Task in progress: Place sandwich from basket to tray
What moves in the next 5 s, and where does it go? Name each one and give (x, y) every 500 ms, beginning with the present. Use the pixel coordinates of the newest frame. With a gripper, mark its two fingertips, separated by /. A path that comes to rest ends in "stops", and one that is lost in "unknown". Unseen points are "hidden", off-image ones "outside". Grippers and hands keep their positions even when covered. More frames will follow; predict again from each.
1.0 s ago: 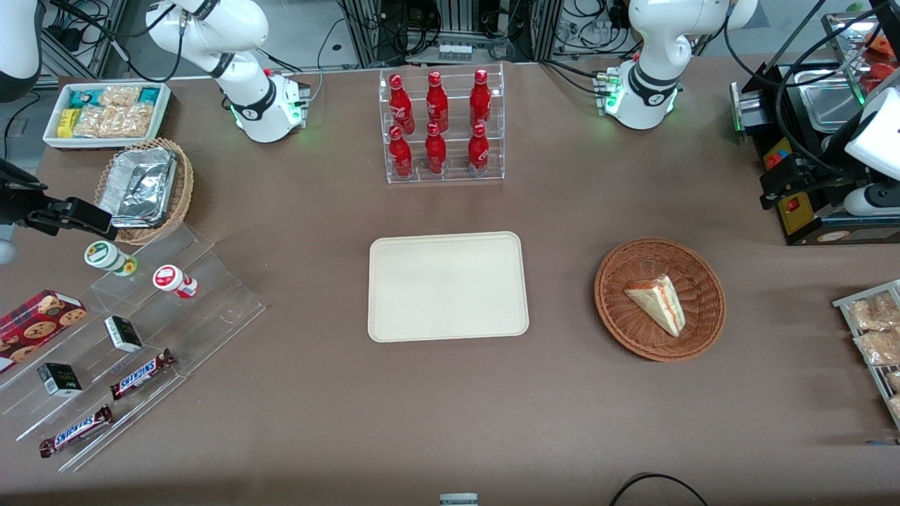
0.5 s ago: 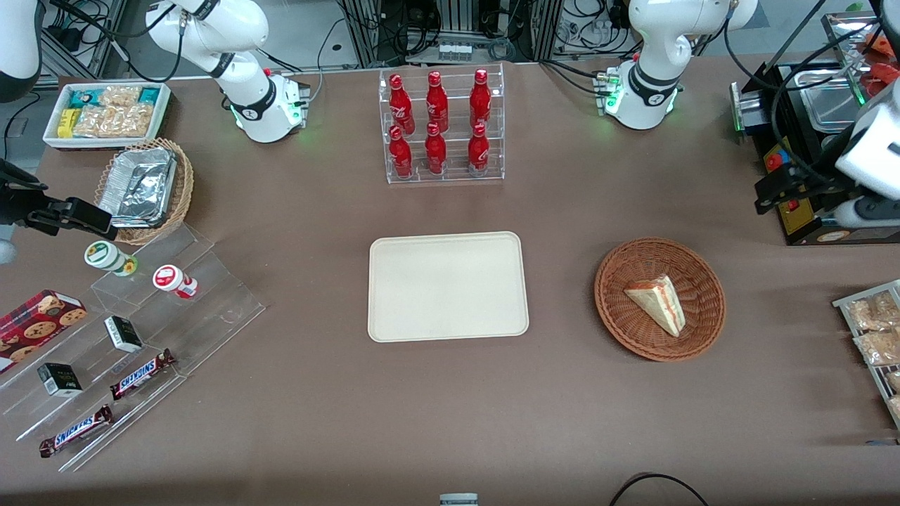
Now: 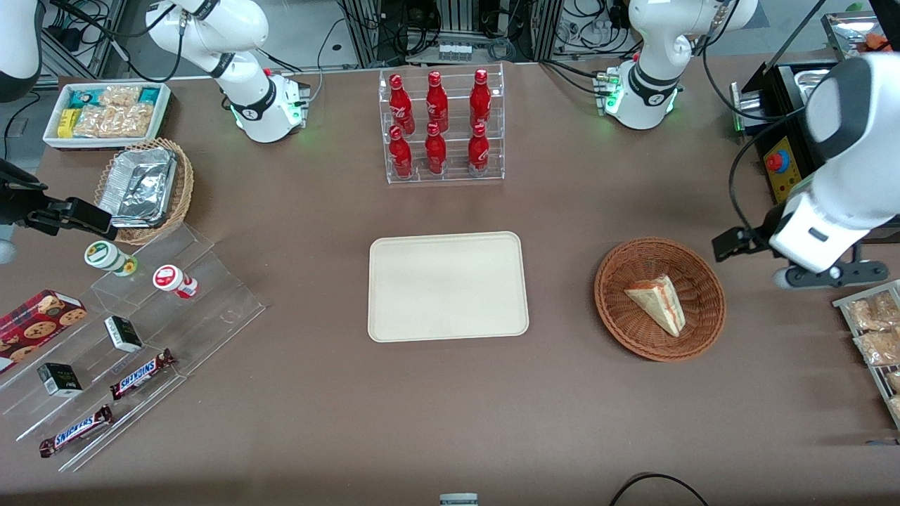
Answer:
wedge sandwich: (657, 304) (657, 304) (657, 304) (657, 304) (657, 304) (662, 307) (651, 308) (579, 303) (492, 298) (465, 293) (451, 287)
gripper: (720, 256)/(772, 251) (676, 284)/(717, 271) (652, 292)/(686, 275) (645, 294)/(678, 277) (642, 298)/(672, 283) (655, 300)/(666, 294) (665, 297)/(671, 294) (574, 279)/(582, 277) (484, 274)/(491, 274) (457, 272)/(463, 272) (449, 269)/(455, 270)

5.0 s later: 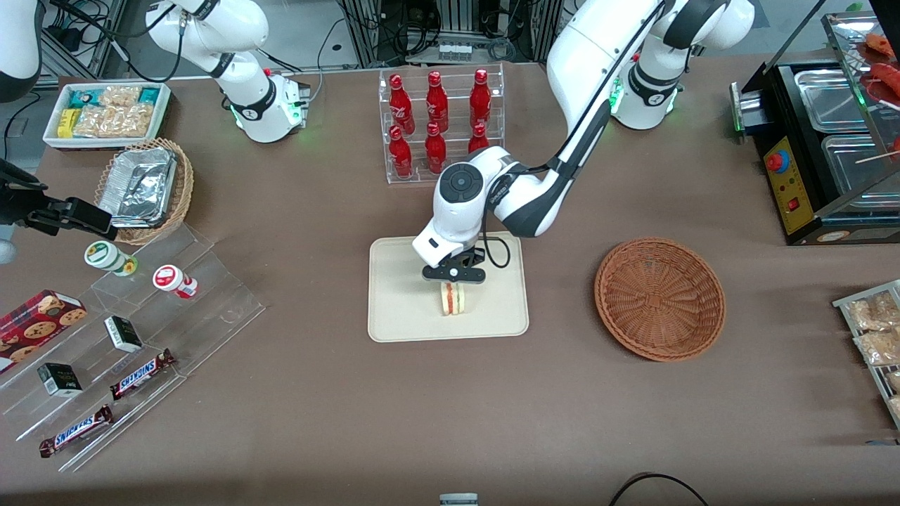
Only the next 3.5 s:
gripper: (449, 269)/(456, 270) (445, 269)/(455, 270) (430, 270)/(465, 272) (473, 268)/(518, 263) (569, 259)/(619, 249) (668, 230)/(723, 226) (741, 210)/(799, 208) (746, 204)/(804, 203)

